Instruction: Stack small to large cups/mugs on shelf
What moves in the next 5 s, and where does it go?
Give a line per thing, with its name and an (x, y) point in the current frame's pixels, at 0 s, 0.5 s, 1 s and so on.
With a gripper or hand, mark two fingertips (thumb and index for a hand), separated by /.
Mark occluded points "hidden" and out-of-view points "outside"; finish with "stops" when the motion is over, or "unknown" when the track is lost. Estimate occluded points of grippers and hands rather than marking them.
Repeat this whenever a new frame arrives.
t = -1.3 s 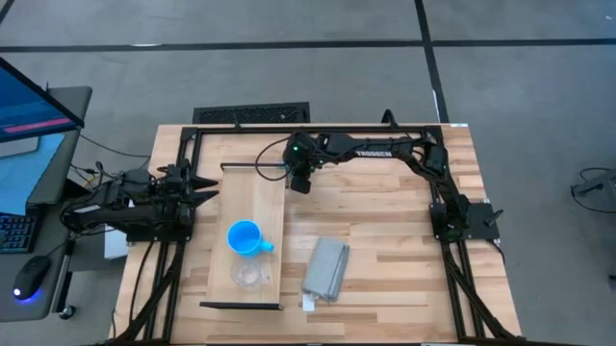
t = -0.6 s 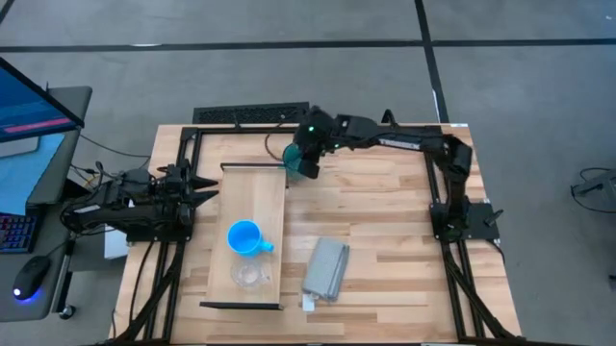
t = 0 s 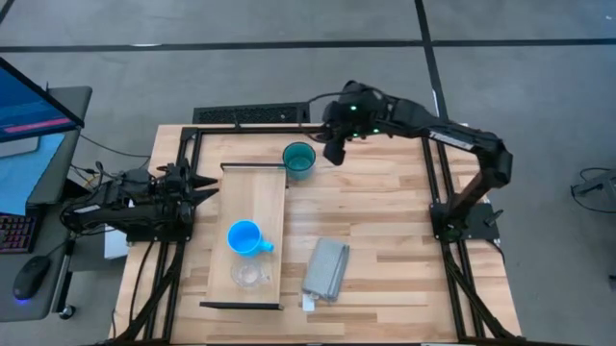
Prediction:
robot's left gripper: (219, 181)/(220, 189) (218, 180)/(219, 187) (215, 169)/(218, 177) (215, 169)/(218, 176) (211, 162)/(214, 170) (230, 160)/(233, 170) (234, 142)/(236, 147) (244, 122)/(245, 126) (255, 109)/(259, 119) (274, 110)/(277, 120) (287, 120)/(290, 129)
robot's right gripper: (315, 138)/(317, 130) (346, 129)/(350, 122) (365, 140)/(369, 133) (373, 143)/(377, 137) (370, 141)/(373, 136) (366, 143)/(369, 137) (366, 144)/(368, 139) stops

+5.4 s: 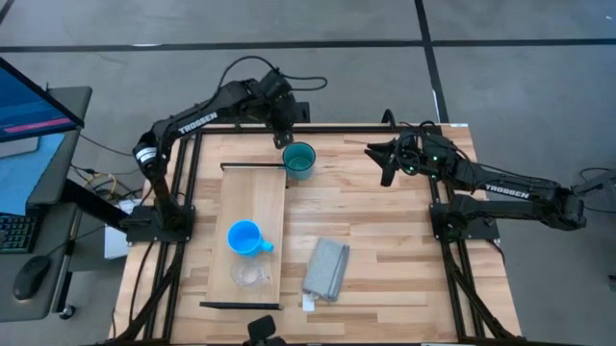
robot's left gripper: (289, 122)/(292, 131) (292, 133)/(296, 142) (293, 136)/(297, 144) (290, 144)/(295, 152) (289, 145)/(293, 152) (290, 146)/(292, 149) (290, 151)/(292, 155) (291, 154)/(293, 158) (295, 157)/(295, 158) (296, 157)/(296, 157) (296, 149)/(296, 150)

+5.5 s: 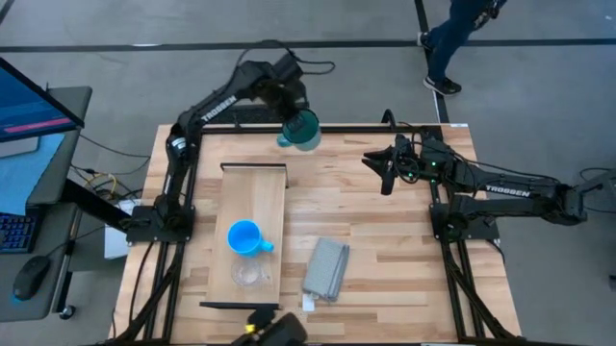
teal mug: (300, 131) (286, 120) (271, 117) (270, 120) (271, 133) (257, 153) (253, 180) (254, 187) (254, 192) stops
human hand: outside (437, 12)/(428, 17) (464, 17)/(452, 26) outside outside outside outside (508, 14)/(497, 23) (484, 15)/(475, 22) (466, 15)/(458, 21) outside
robot's left gripper: (297, 120)/(297, 120) (276, 112)/(277, 112) (248, 111)/(249, 111) (251, 118)/(252, 118) (256, 141)/(257, 140) (241, 152)/(241, 152) (234, 194)/(235, 194) (237, 193)/(237, 192) (240, 197)/(240, 197) stops
robot's right gripper: (361, 160)/(364, 154) (361, 160)/(364, 154) (361, 162)/(363, 156) (360, 175)/(362, 169) (361, 180)/(363, 174) (363, 185)/(364, 178) stops

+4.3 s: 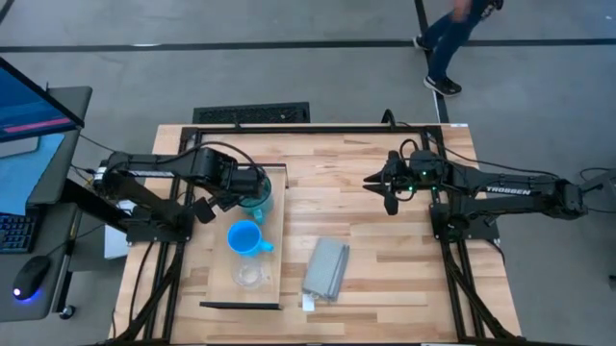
robot's left gripper: (237, 202)/(238, 201) (239, 200)/(240, 200) (238, 200)/(240, 199) (238, 201)/(242, 198) (234, 203)/(240, 200) (232, 184)/(237, 181) (229, 186)/(234, 183) (218, 154)/(223, 153) (196, 139)/(201, 142) (193, 149)/(198, 151) (199, 157)/(204, 159)
robot's right gripper: (362, 187)/(363, 180) (362, 187)/(363, 180) (362, 187)/(363, 180) (362, 187)/(363, 181) (362, 187)/(363, 181) (362, 187)/(363, 180) (362, 189)/(363, 182) (356, 194)/(353, 187) (309, 191)/(308, 184) (283, 193)/(283, 187) (282, 201)/(282, 194)

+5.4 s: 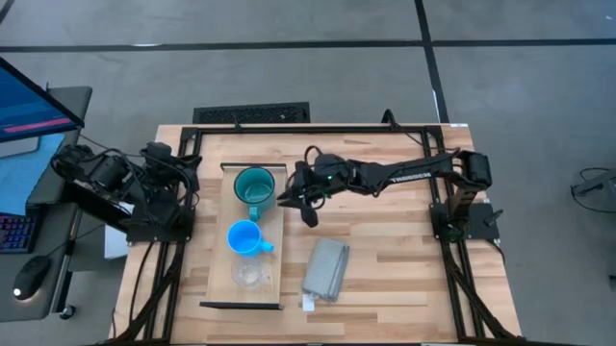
teal mug: (255, 191) (255, 191) (253, 190) (251, 187) (251, 187) (251, 187) (250, 186) (247, 183) stops
robot's left gripper: (199, 156)/(203, 158) (199, 157)/(203, 159) (199, 157)/(203, 159) (199, 159)/(203, 161) (201, 161)/(205, 163) (201, 162)/(205, 164) (202, 166)/(206, 168) stops
robot's right gripper: (278, 204)/(277, 198) (273, 207)/(272, 201) (272, 197)/(272, 190) (270, 186)/(270, 180) (271, 181)/(271, 175) (275, 212)/(273, 205) (265, 204)/(264, 197) (265, 192)/(264, 185) (265, 172)/(266, 166) (268, 192)/(268, 186) (278, 192)/(277, 184)

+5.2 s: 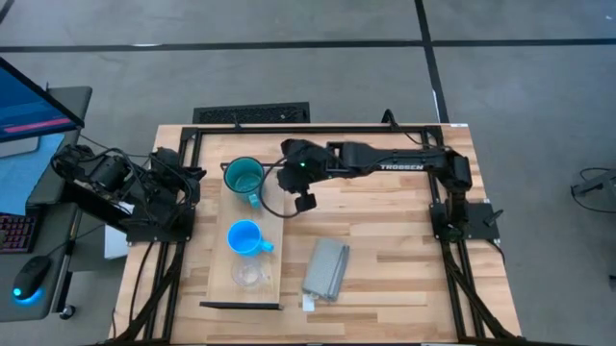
robot's right gripper: (279, 185)/(277, 178) (274, 182)/(271, 176) (266, 177)/(263, 170) (264, 180)/(261, 174) (263, 186)/(259, 181) (261, 182)/(261, 181) (261, 177)/(261, 176) (263, 180)/(262, 179) (268, 189)/(267, 189) (269, 196)/(268, 196) (268, 196)/(266, 194)

